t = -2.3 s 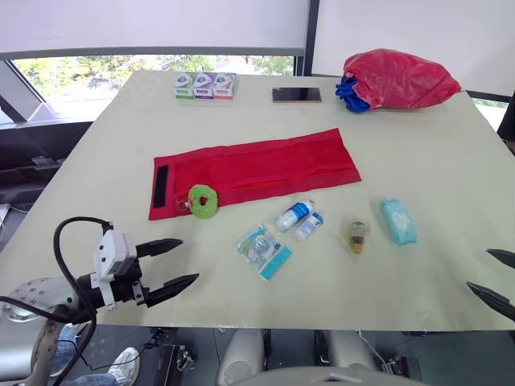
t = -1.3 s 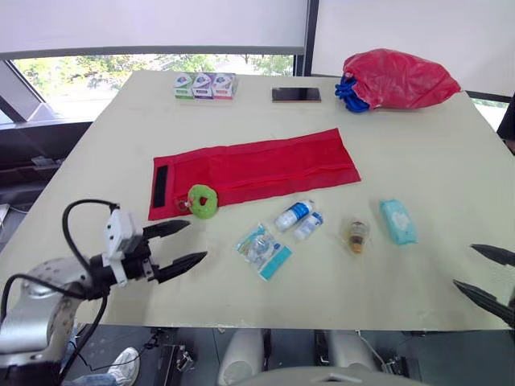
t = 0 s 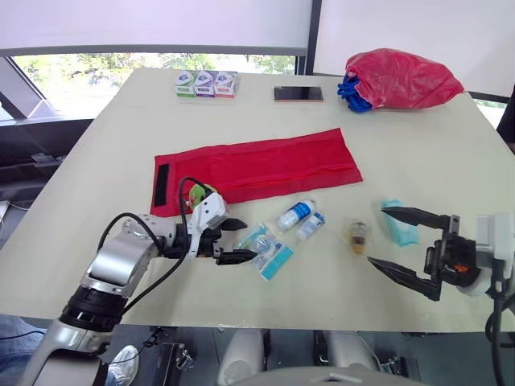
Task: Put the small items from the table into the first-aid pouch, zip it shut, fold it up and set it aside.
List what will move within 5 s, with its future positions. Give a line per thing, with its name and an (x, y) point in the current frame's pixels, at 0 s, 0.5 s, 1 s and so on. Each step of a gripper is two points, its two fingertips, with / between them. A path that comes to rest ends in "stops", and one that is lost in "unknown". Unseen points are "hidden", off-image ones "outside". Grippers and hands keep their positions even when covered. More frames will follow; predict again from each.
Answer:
red first-aid pouch: (254, 174) (254, 174) (254, 174) (254, 174) (254, 174) (254, 174) (254, 174) (254, 174) (254, 174) (258, 170) (267, 168)
green donut keychain: (202, 201) (202, 201) (202, 201) (202, 201) (202, 201) (202, 201) (202, 201) (202, 201) (202, 201) (204, 197) (213, 196)
clear and teal plastic packet: (264, 252) (266, 252) (271, 235) (287, 227) (303, 219) (310, 221) (316, 224) (326, 223) (322, 222) (322, 216) (320, 210)
left gripper: (248, 226)/(258, 254) (253, 230)/(263, 245) (264, 217)/(269, 223) (282, 206)/(286, 214) (300, 194)/(303, 206) (280, 182)/(287, 204) (251, 170)/(263, 203) (164, 167)/(192, 190) (156, 182)/(186, 203) (172, 177)/(193, 190) (193, 174)/(205, 180)
right gripper: (380, 209)/(367, 257) (377, 210)/(365, 257) (368, 204)/(351, 242) (339, 205)/(329, 227) (311, 206)/(307, 212) (310, 210)/(308, 213) (315, 215)/(314, 218) (327, 213)/(324, 216) (323, 212)/(321, 215) (323, 206)/(322, 208) (321, 200)/(319, 203)

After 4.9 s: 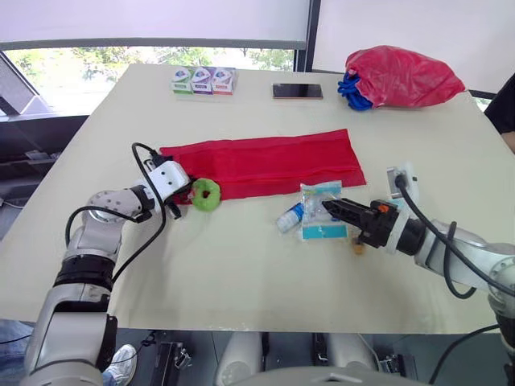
red first-aid pouch: (261, 167) (291, 171) (311, 175) (310, 177) (309, 177) (311, 177) (311, 177) (311, 177) (310, 176) (308, 175) (305, 176)
green donut keychain: (205, 195) (243, 200) (268, 205) (264, 206) (251, 215) (238, 227) (242, 227) (246, 228) (247, 230) (250, 234) (252, 240)
clear and teal plastic packet: (323, 211) (310, 206) (290, 203) (280, 193) (283, 193) (262, 214) (261, 210) (261, 205) (260, 202) (260, 197) (258, 203)
left gripper: (185, 173)/(198, 179) (226, 180)/(233, 185) (252, 186)/(256, 190) (249, 188)/(252, 192) (247, 188)/(250, 192) (250, 186)/(253, 189) (253, 187)/(256, 191) (256, 188)/(259, 191) (259, 190)/(263, 192) (260, 194)/(264, 197) (257, 196)/(261, 199)
right gripper: (323, 201)/(322, 203) (311, 197)/(309, 199) (291, 194)/(289, 196) (282, 184)/(279, 187) (283, 185)/(281, 188) (261, 205)/(259, 208) (263, 200)/(261, 203) (265, 196)/(262, 199) (265, 194)/(262, 197) (266, 191)/(263, 195) (263, 199)/(261, 203)

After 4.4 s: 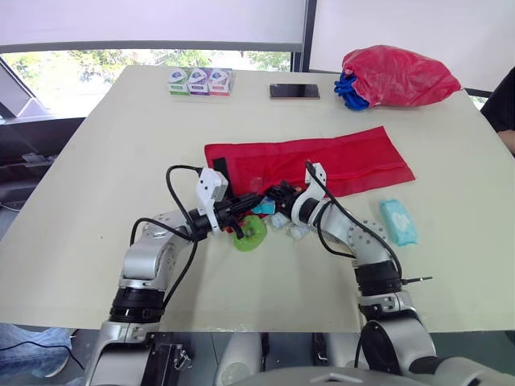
red first-aid pouch: (309, 175) (305, 176) (303, 177) (303, 177) (302, 177) (291, 173) (291, 174) (287, 179) (276, 178) (264, 171) (267, 170)
green donut keychain: (249, 233) (251, 239) (253, 243) (255, 245) (257, 247) (257, 246) (254, 245) (245, 247) (217, 232) (188, 209) (193, 209)
clear and teal plastic packet: (260, 196) (259, 202) (257, 205) (254, 198) (250, 193) (245, 195) (243, 195) (231, 198) (213, 187) (195, 166) (197, 165)
small blue-labelled bandage roll: (304, 228) (305, 228) (306, 228) (306, 228) (308, 228) (309, 228) (310, 228) (313, 228) (315, 228) stops
left gripper: (261, 194)/(265, 197) (258, 196)/(262, 199) (256, 197)/(260, 200) (260, 198)/(264, 201) (264, 201)/(268, 205) (259, 199)/(263, 202) (255, 198)/(259, 202) (241, 205)/(245, 209) (217, 194)/(221, 198) (199, 167)/(207, 182) (227, 157)/(239, 190)
right gripper: (266, 190)/(264, 193) (264, 198)/(261, 201) (262, 204)/(259, 207) (261, 200)/(259, 203) (263, 196)/(259, 202) (273, 198)/(260, 207) (262, 205)/(260, 209) (283, 195)/(284, 200) (329, 185)/(321, 202) (383, 182)/(360, 216) (389, 183)/(365, 219)

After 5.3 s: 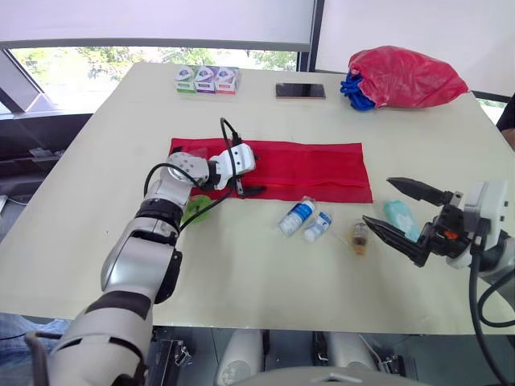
red first-aid pouch: (268, 170) (262, 162) (262, 163) (269, 166) (276, 168) (280, 168) (281, 169) stops
clear and teal plastic packet: (197, 165) (193, 159) (194, 159) (199, 161) (205, 162) (208, 163) (209, 163) stops
large blue-labelled bandage roll: (297, 216) (297, 216) (297, 216) (297, 216) (297, 216) (297, 216) (297, 216) (297, 216) (296, 217) (296, 215) (307, 197)
left gripper: (257, 156)/(267, 188) (257, 171)/(262, 176) (259, 166)/(262, 170) (265, 164)/(267, 168) (272, 167)/(275, 172) (275, 170)/(278, 175) (275, 171)/(279, 176) (276, 172)/(280, 177) (277, 173)/(281, 178) (278, 174)/(282, 178) (282, 173)/(286, 178)
right gripper: (386, 179)/(362, 216) (388, 183)/(362, 220) (384, 183)/(359, 220) (381, 184)/(356, 220) (388, 165)/(377, 208) (383, 159)/(381, 204) (370, 162)/(374, 205) (342, 167)/(351, 208) (291, 175)/(305, 213) (299, 184)/(311, 215) (316, 180)/(321, 200)

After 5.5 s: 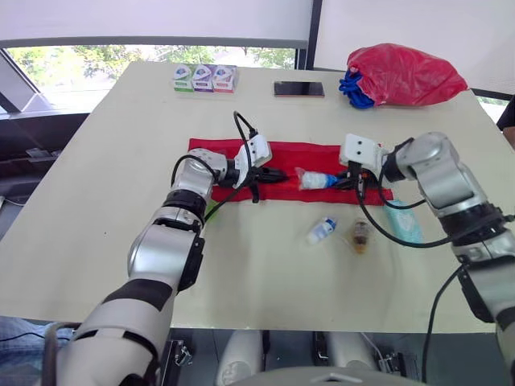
red first-aid pouch: (287, 171) (296, 174) (305, 177) (310, 180) (311, 182) (310, 182) (309, 182) stops
green donut keychain: (201, 208) (208, 213) (215, 218) (220, 223) (220, 224) (219, 224) stops
clear and teal plastic packet: (215, 165) (225, 169) (234, 174) (238, 178) (239, 179) (238, 179) (237, 179) stops
left gripper: (286, 173)/(290, 178) (297, 176)/(301, 181) (308, 179)/(312, 184) (311, 182)/(315, 187) (311, 184)/(315, 189) (310, 184)/(314, 189) (307, 183)/(311, 188) (307, 183)/(311, 187) (306, 182)/(310, 187) stops
right gripper: (334, 177)/(332, 186) (333, 181)/(330, 189) (332, 186)/(328, 192) (317, 182)/(314, 188) (325, 182)/(311, 200) (322, 187)/(315, 197) (308, 187)/(305, 191) (315, 187)/(312, 191) (330, 195)/(327, 199) (409, 183)/(403, 213) (458, 178)/(459, 223)

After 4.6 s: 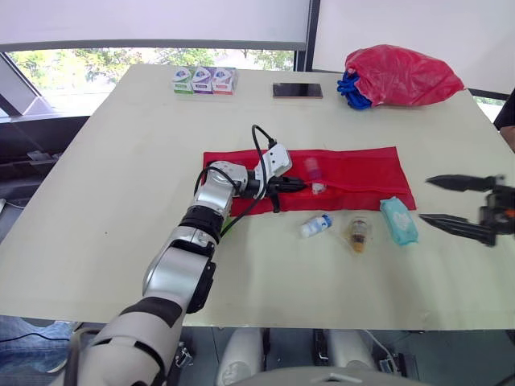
red first-aid pouch: (305, 181) (305, 181) (305, 181) (305, 181) (305, 181) (307, 181) (312, 182) (312, 186) (310, 188) (308, 190) (306, 193)
green donut keychain: (216, 223) (216, 223) (216, 223) (216, 223) (216, 223) (218, 223) (223, 229) (228, 245) (231, 254) (232, 259) (233, 262)
clear and teal plastic packet: (233, 179) (233, 179) (233, 179) (233, 179) (233, 179) (235, 179) (240, 183) hidden hidden hidden (235, 212)
large blue-labelled bandage roll: (315, 175) (315, 175) (315, 175) (315, 175) (315, 175) (317, 176) (320, 177) (317, 180) (310, 183) (306, 186) (304, 188)
small blue-labelled bandage roll: (317, 226) (317, 226) (317, 226) (317, 226) (318, 229) (338, 209) (347, 197) (341, 192) (331, 190) (325, 188) (320, 187)
left gripper: (303, 182)/(307, 187) (303, 183)/(307, 188) (304, 183)/(308, 187) (304, 182)/(308, 187) (303, 180)/(307, 185) (306, 181)/(310, 186) (314, 186)/(318, 190) (318, 192)/(322, 197) (315, 193)/(319, 198) (312, 191)/(316, 196) (310, 188)/(314, 194)
right gripper: (425, 180)/(418, 216) (467, 177)/(469, 225) (354, 198)/(357, 243) (324, 201)/(330, 240) (325, 216)/(328, 232) (350, 207)/(348, 215) (351, 196)/(347, 203) (341, 190)/(337, 196) (331, 185)/(327, 195) (326, 185)/(322, 197) (324, 188)/(319, 200)

